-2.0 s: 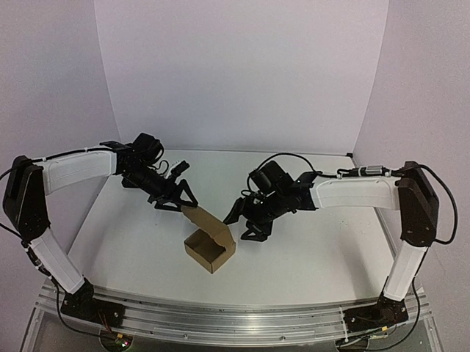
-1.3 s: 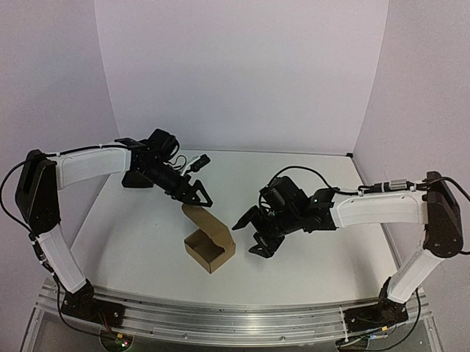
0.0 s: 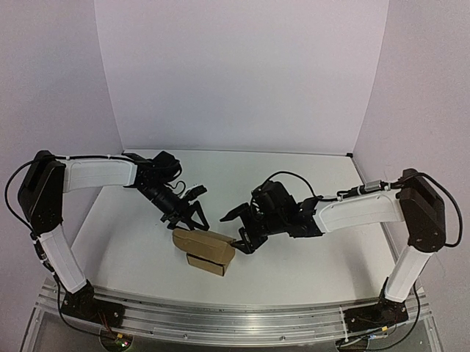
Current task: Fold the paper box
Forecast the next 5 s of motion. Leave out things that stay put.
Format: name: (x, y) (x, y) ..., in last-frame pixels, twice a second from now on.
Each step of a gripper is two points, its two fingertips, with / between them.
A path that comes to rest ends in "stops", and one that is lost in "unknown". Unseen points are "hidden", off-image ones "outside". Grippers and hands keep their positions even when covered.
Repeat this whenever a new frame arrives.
brown cardboard box: (204, 251) (203, 253) (200, 258) (199, 260) (199, 260) (199, 262) (201, 262) (201, 262) (199, 262) (199, 266) (199, 271)
robot's left gripper: (195, 233)/(208, 229) (188, 239)/(198, 239) (178, 250)/(189, 252) (181, 227)/(190, 235) (189, 233)/(193, 251) (187, 226)/(189, 252) (194, 222)/(184, 249) (202, 235)/(179, 259) (201, 245)/(176, 264) (197, 250)/(174, 272) (190, 239)/(172, 265)
robot's right gripper: (221, 221)/(232, 245) (225, 232)/(239, 250) (224, 242)/(242, 253) (224, 244)/(243, 250) (214, 252)/(234, 256) (218, 253)/(238, 257) (236, 266)/(251, 270) (237, 273)/(242, 275) (229, 268)/(233, 271) (227, 261)/(233, 264) (223, 251)/(241, 246)

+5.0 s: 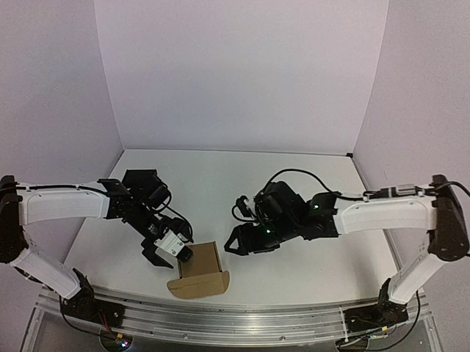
brown cardboard box: (199, 271) (199, 270) (199, 270) (200, 266) (204, 254) (206, 248) (210, 249) (209, 250) (203, 252) (198, 253) (192, 251)
robot's left gripper: (192, 241)/(172, 266) (173, 229)/(165, 258) (174, 233)/(168, 262) (178, 235)/(169, 265) (187, 242)/(173, 269) (193, 237)/(183, 262) (197, 239)/(193, 262) (198, 244)/(197, 267) (205, 242)/(190, 271) (203, 231)/(190, 259) (205, 232)/(189, 260)
robot's right gripper: (225, 250)/(242, 249) (223, 305)/(216, 274) (209, 297)/(198, 271) (205, 281)/(199, 258) (220, 262)/(220, 236) (230, 259)/(248, 231) (250, 262)/(269, 264) (220, 259)/(231, 269) (216, 251)/(222, 258) (213, 251)/(219, 257) (205, 251)/(209, 254)

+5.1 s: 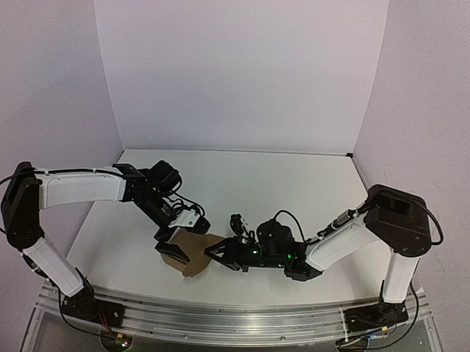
robot's left gripper: (205, 232)/(189, 261) (199, 245)/(185, 276) (198, 236)/(184, 272) (203, 234)/(193, 267) (203, 229)/(196, 263) (199, 236)/(190, 267) (196, 235)/(188, 266) (198, 227)/(189, 262) (187, 218)/(176, 250) (184, 234)/(169, 262) (184, 235)/(169, 260)
robot's right gripper: (205, 251)/(210, 254) (205, 251)/(208, 254) (205, 252)/(207, 254) (205, 253)/(206, 253) (204, 253)/(205, 254) (203, 258)/(203, 258) (199, 259)/(206, 266) (206, 272)/(216, 272) (194, 279)/(206, 274) (198, 271)/(204, 268) (199, 265)/(203, 263)

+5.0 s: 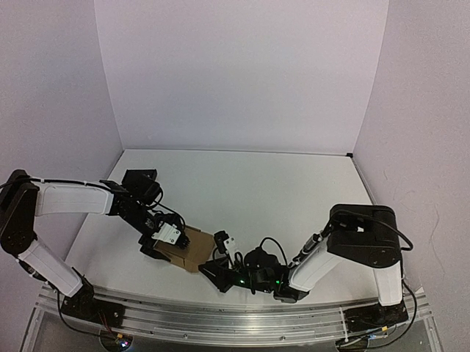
brown cardboard box: (186, 249) (186, 248) (187, 247) (186, 243) stops
robot's left gripper: (184, 235)/(169, 260) (184, 235)/(170, 261) (185, 234)/(173, 259) (186, 230)/(175, 257) (180, 207)/(183, 226) (158, 214)/(172, 220) (163, 228)/(175, 228) (162, 235)/(175, 232) stops
robot's right gripper: (200, 266)/(203, 264) (195, 262)/(199, 260) (194, 266)/(197, 264) (194, 267)/(197, 265) (194, 266)/(197, 264) (192, 265)/(195, 262) (190, 264)/(193, 261) (186, 262)/(190, 259) (183, 265)/(184, 264) (182, 265)/(183, 265) (182, 268)/(189, 264)

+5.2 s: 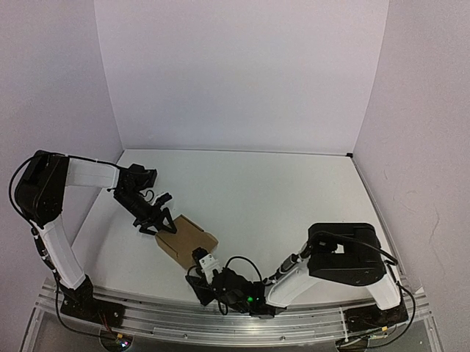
brown cardboard box: (186, 241) (185, 242) (185, 242) (185, 242) (182, 241) (178, 244) stops
robot's left gripper: (163, 235)/(175, 231) (163, 235)/(175, 232) (165, 233)/(176, 233) (166, 234)/(176, 233) (166, 232)/(176, 232) (169, 226)/(177, 229) (178, 225)/(183, 229) (173, 209)/(179, 215) (149, 226)/(147, 237) (155, 246)/(150, 262) (158, 252)/(152, 268)
robot's right gripper: (187, 277)/(196, 271) (206, 276)/(221, 264) (208, 235)/(221, 232) (202, 237)/(212, 235) (200, 243)/(206, 242) (191, 255)/(197, 254) (198, 261)/(207, 259) (191, 250)/(208, 248) (189, 250)/(205, 250) (189, 255)/(202, 255) (185, 260)/(196, 261)

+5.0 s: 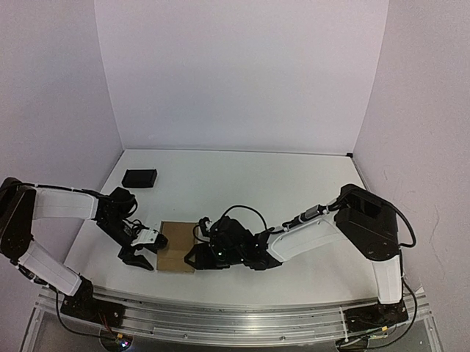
brown cardboard box: (178, 247) (178, 244) (183, 240) (185, 237) (187, 234) (185, 234) (186, 235) (191, 235) stops
robot's left gripper: (158, 252)/(152, 268) (159, 251)/(157, 262) (161, 244)/(159, 257) (158, 246)/(155, 259) (162, 245)/(159, 260) (168, 249)/(163, 265) (171, 253)/(164, 268) (188, 255)/(180, 272) (211, 243)/(203, 260) (193, 196)/(193, 217) (186, 216)/(178, 242)
robot's right gripper: (185, 260)/(196, 261) (186, 259)/(194, 260) (189, 255)/(198, 257) (192, 256)/(205, 258) (195, 251)/(205, 252) (197, 248)/(205, 249) (197, 248)/(212, 248) (219, 242)/(238, 242) (218, 263)/(233, 262) (204, 268)/(218, 264) (207, 254)/(220, 251)

